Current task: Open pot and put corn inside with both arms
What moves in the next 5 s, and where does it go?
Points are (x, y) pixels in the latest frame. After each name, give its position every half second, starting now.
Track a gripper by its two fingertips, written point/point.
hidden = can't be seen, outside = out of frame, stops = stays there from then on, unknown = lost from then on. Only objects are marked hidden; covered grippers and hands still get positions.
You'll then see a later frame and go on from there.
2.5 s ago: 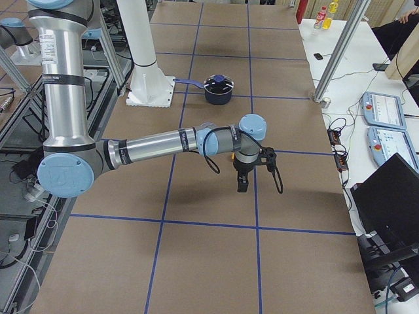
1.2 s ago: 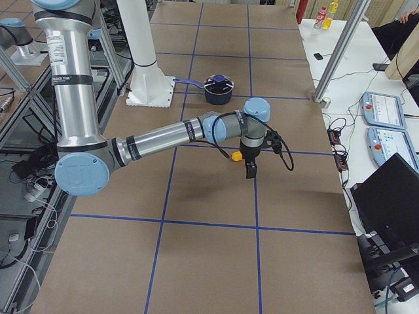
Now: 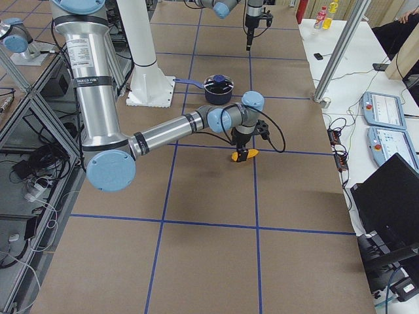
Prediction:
robot's left gripper: (248, 43)/(247, 51) (241, 55)/(239, 63) (236, 61)/(234, 69) (231, 64)/(229, 73) (226, 67)/(224, 75) (223, 69)/(220, 78) (221, 70)/(218, 79) (221, 71)/(218, 79) (221, 71)/(218, 79) (220, 72)/(217, 80) (219, 75)/(216, 83)

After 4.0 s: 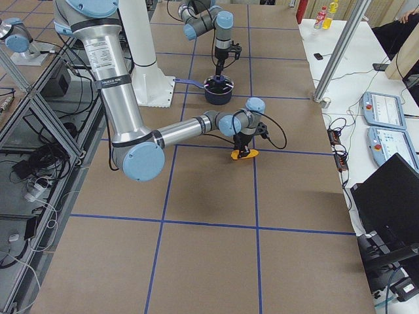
yellow corn cob: (245, 154) (247, 152) (249, 150) (252, 141) (254, 128) (249, 114) (244, 100) (235, 87) (228, 76) (224, 83) (221, 89)
glass lid with blue knob: (219, 83) (219, 83) (219, 83) (218, 83) (218, 83) hidden hidden hidden (245, 49) (244, 49) (242, 49)
robot's left gripper: (221, 71)/(218, 79) (220, 71)/(217, 80) (219, 74)/(216, 83) (219, 76)/(216, 83) (218, 78)/(216, 83) (220, 74)/(218, 79) (229, 63)/(227, 68) (238, 51)/(236, 55) (244, 42)/(241, 46) (245, 36)/(242, 41) (241, 34)/(238, 38)
robot's right gripper: (235, 150)/(239, 158) (236, 151)/(239, 157) (239, 149)/(242, 155) (243, 139)/(246, 145) (246, 125)/(249, 131) (242, 111)/(244, 116) (234, 94)/(236, 99) (227, 79)/(229, 84) (220, 75)/(222, 80) (216, 74)/(220, 81) (215, 68)/(222, 79)

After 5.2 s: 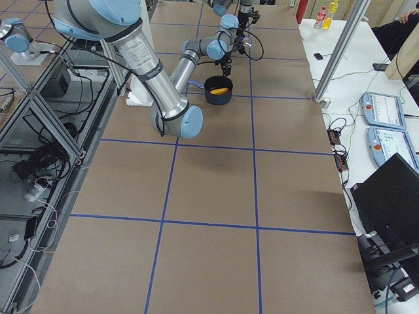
robot's left gripper: (240, 35)/(237, 39) (242, 39)/(239, 43) (242, 40)/(238, 44) (241, 40)/(238, 43) (241, 39)/(237, 43) (243, 36)/(238, 41) (252, 21)/(248, 26) (252, 4)/(249, 10) outside/(246, 4) outside/(242, 0) outside
robot's right gripper: (217, 66)/(224, 77) (221, 65)/(228, 76) (221, 65)/(228, 77) (221, 66)/(228, 77) (221, 66)/(228, 78) (223, 67)/(229, 79) (230, 72)/(237, 84) (247, 88)/(252, 101) (259, 120)/(263, 135) (250, 150)/(253, 167) (238, 170)/(237, 190)

